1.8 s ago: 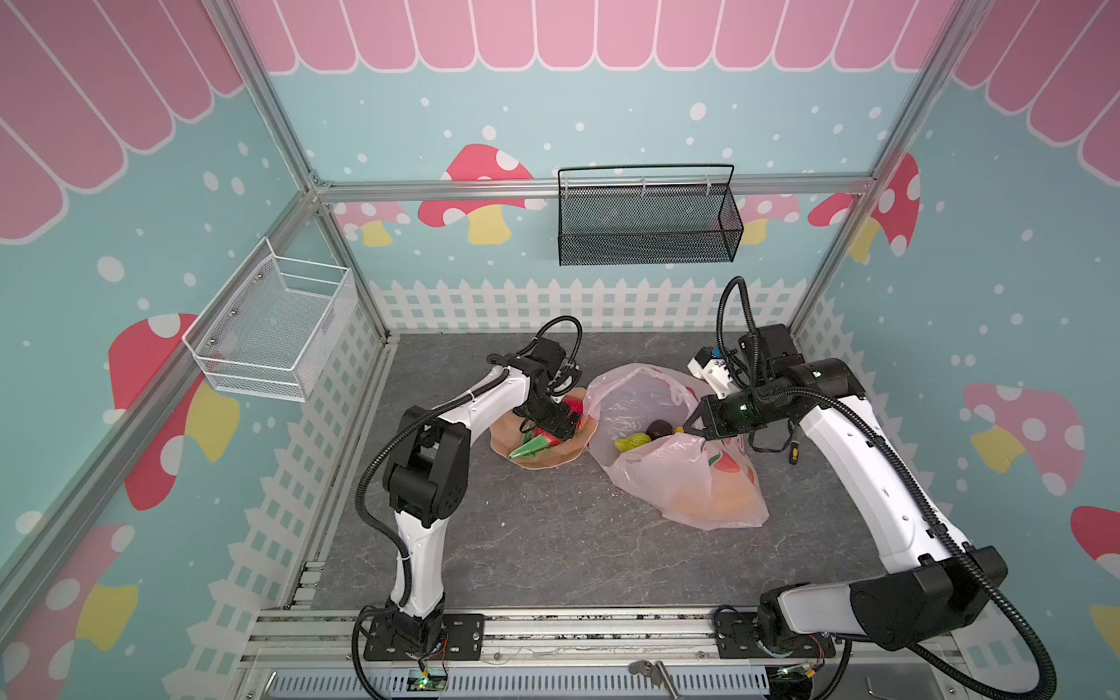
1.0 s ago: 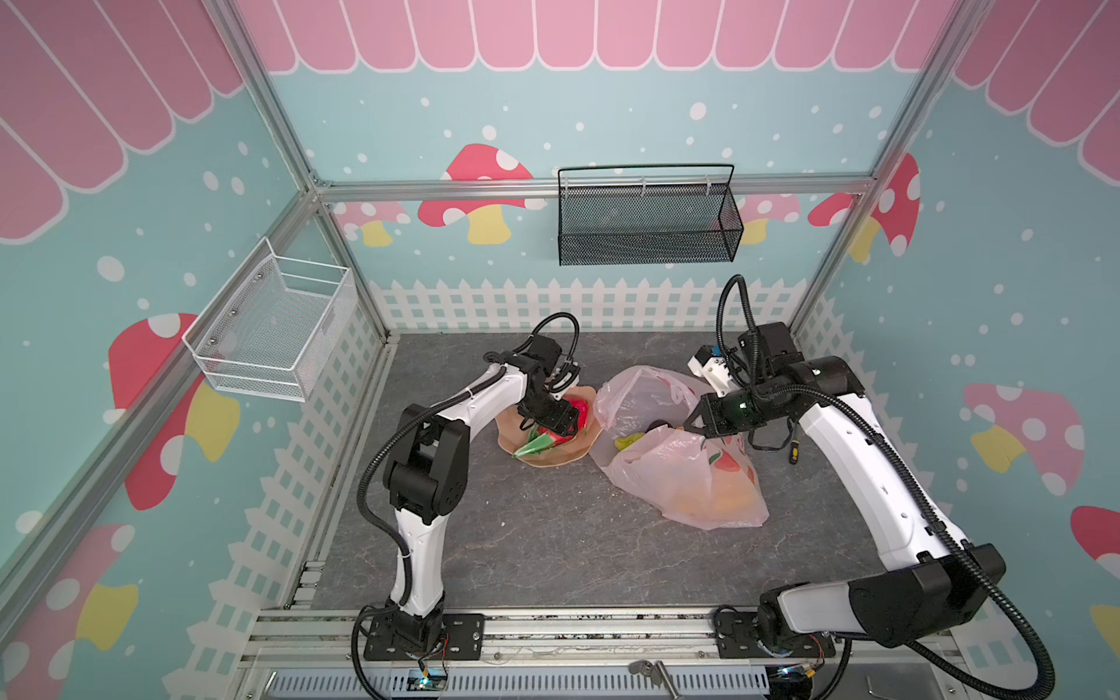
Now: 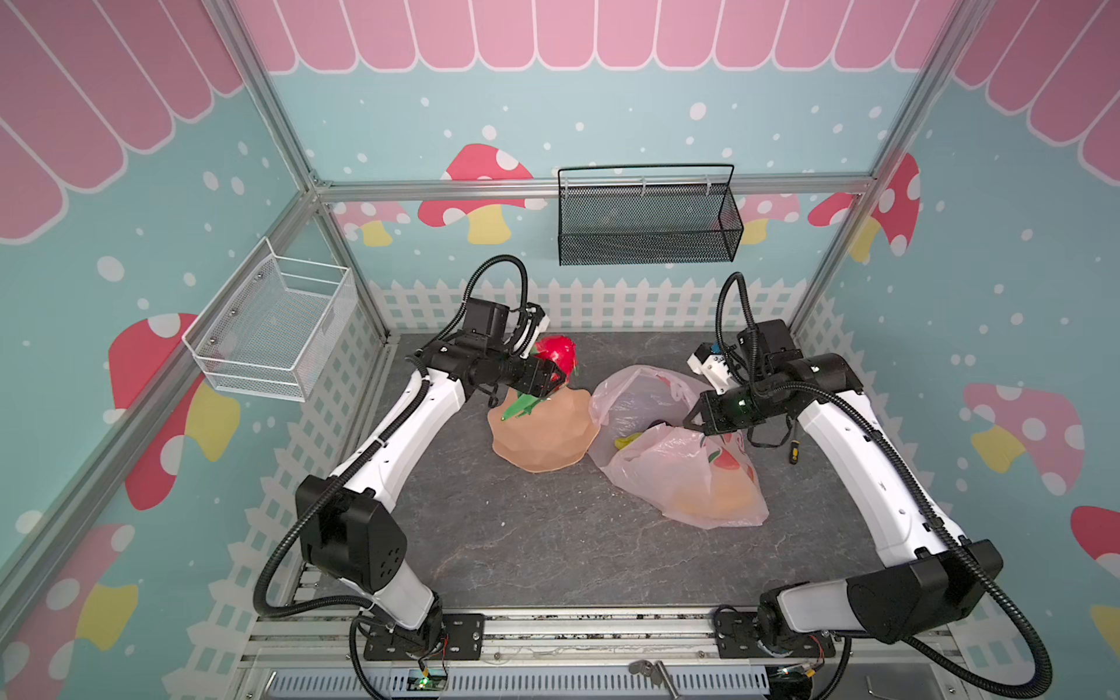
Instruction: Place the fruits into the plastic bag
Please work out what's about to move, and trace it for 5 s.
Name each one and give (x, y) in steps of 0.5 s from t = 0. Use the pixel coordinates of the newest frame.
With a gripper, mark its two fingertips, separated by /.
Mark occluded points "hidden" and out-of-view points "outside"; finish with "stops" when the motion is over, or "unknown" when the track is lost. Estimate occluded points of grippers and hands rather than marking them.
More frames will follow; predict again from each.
red dragon fruit with green leaves: (549, 367) (572, 381) (616, 430) (622, 441) (627, 430) (635, 409) (647, 401) (655, 390) (667, 394) (671, 414) (673, 419)
robot's left gripper: (531, 364)/(561, 377) (560, 374)/(587, 398) (601, 417)/(620, 450) (603, 427)/(620, 460) (607, 414)/(625, 445) (618, 399)/(639, 426) (630, 396)/(656, 416) (641, 387)/(671, 400) (654, 390)/(687, 390) (665, 420)/(697, 411) (663, 422)/(698, 412)

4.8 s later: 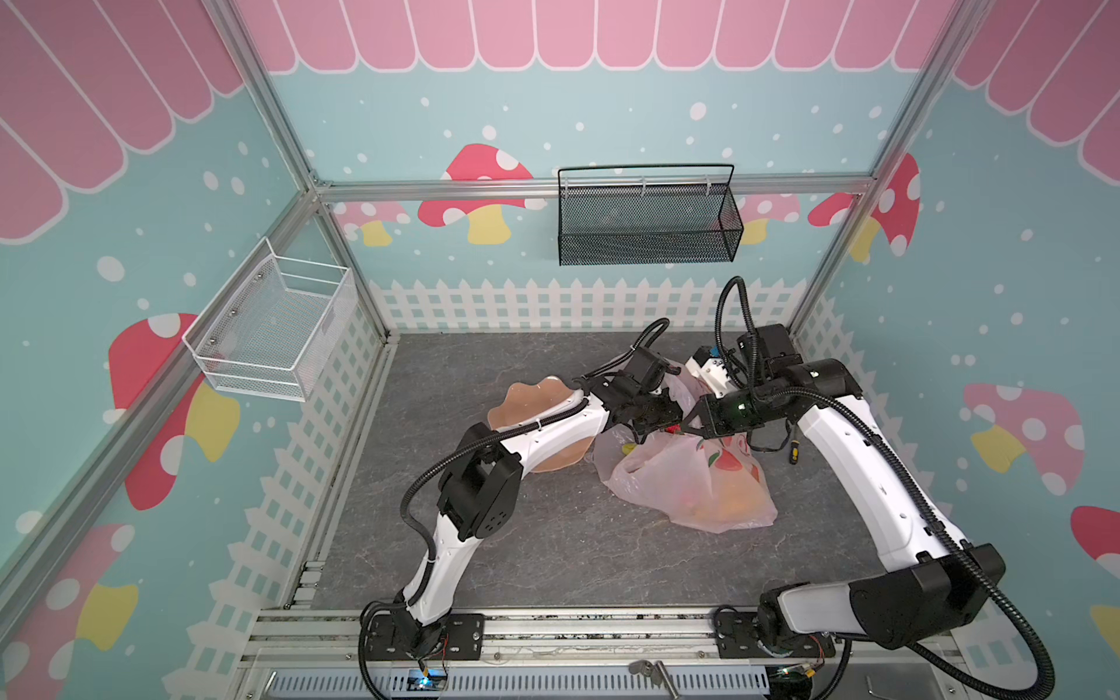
robot's left gripper: (667, 423)/(698, 413) (660, 415)/(700, 403) (653, 410)/(693, 403) (619, 404)/(659, 413) (586, 375)/(620, 404) (606, 370)/(626, 393) (624, 385)/(624, 386) (637, 399)/(638, 400) (642, 403)/(642, 403) (632, 398)/(633, 398) (628, 396)/(628, 397)
robot's right gripper: (681, 427)/(681, 427) (682, 428)/(682, 428) (683, 429)/(683, 429) (684, 429)/(684, 429) (685, 431)/(685, 431) (687, 435)/(687, 435) (701, 460)/(701, 460) (715, 462)/(723, 464) (724, 416)/(751, 426) (692, 400)/(705, 411) (613, 417)/(636, 428)

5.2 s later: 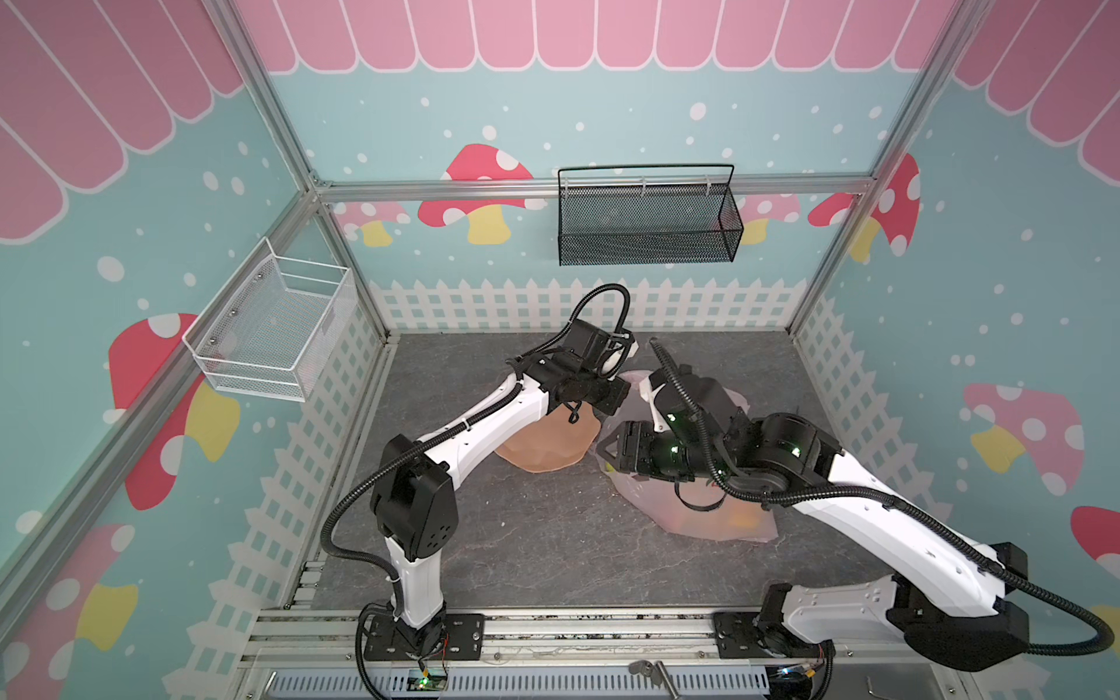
red dragon fruit with green leaves: hidden hidden hidden hidden hidden hidden (614, 407) (615, 404) (635, 416) (598, 423) (582, 429)
pink plastic bag: (686, 457) (686, 457) (686, 457) (686, 459) (686, 459) (682, 443) (650, 417) (646, 409) (656, 417) (626, 420) (614, 425)
peach scalloped bowl: (544, 425) (544, 425) (544, 425) (544, 425) (544, 425) (544, 425) (534, 426) (492, 429) stops
yellow-green pear: (618, 462) hidden hidden (618, 462) (618, 462) (624, 457) hidden hidden (631, 441) (628, 445) (622, 452)
robot's left gripper: (625, 394)/(625, 394) (622, 393)/(622, 393) (617, 400)/(618, 401) (619, 401)/(619, 401) (620, 401)/(620, 402) (626, 377)/(626, 377) (643, 308)/(643, 308) (641, 309)/(642, 309) (614, 328)/(615, 328) (590, 317)/(590, 317) (577, 329)/(587, 331)
robot's right gripper: (599, 444)/(625, 454) (606, 454)/(634, 466) (614, 458)/(644, 472) (622, 458)/(651, 474) (633, 458)/(649, 468) (644, 446)/(644, 446) (654, 399)/(654, 399) (669, 404)/(669, 404) (686, 446)/(686, 446) (678, 443)/(678, 443) (677, 459)/(680, 463)

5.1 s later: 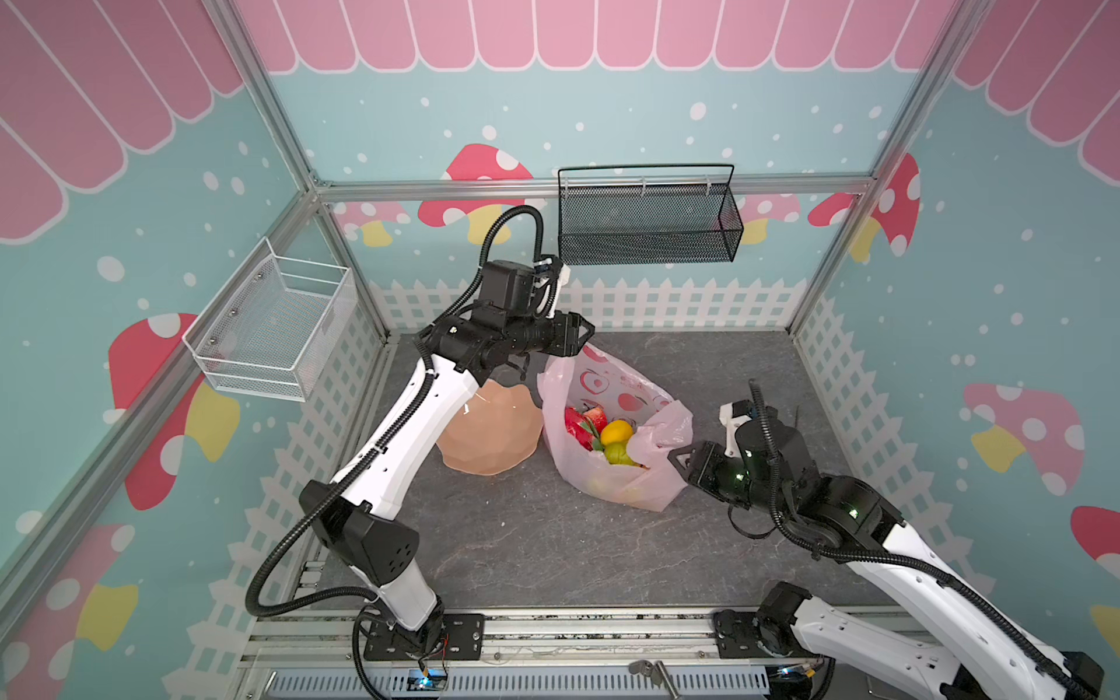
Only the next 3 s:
yellow-green pear: (619, 455) (599, 470) stops
robot's left gripper: (567, 326)/(592, 331) (503, 326)/(546, 327) (443, 340)/(490, 333) (417, 398)/(462, 386) (420, 429)/(463, 421) (428, 428)/(470, 424) (430, 414)/(472, 411)
robot's right gripper: (669, 454)/(680, 464) (685, 426)/(715, 450) (715, 364)/(759, 390) (777, 396)/(817, 423) (760, 428)/(804, 440) (731, 426)/(775, 426) (727, 419)/(770, 420)

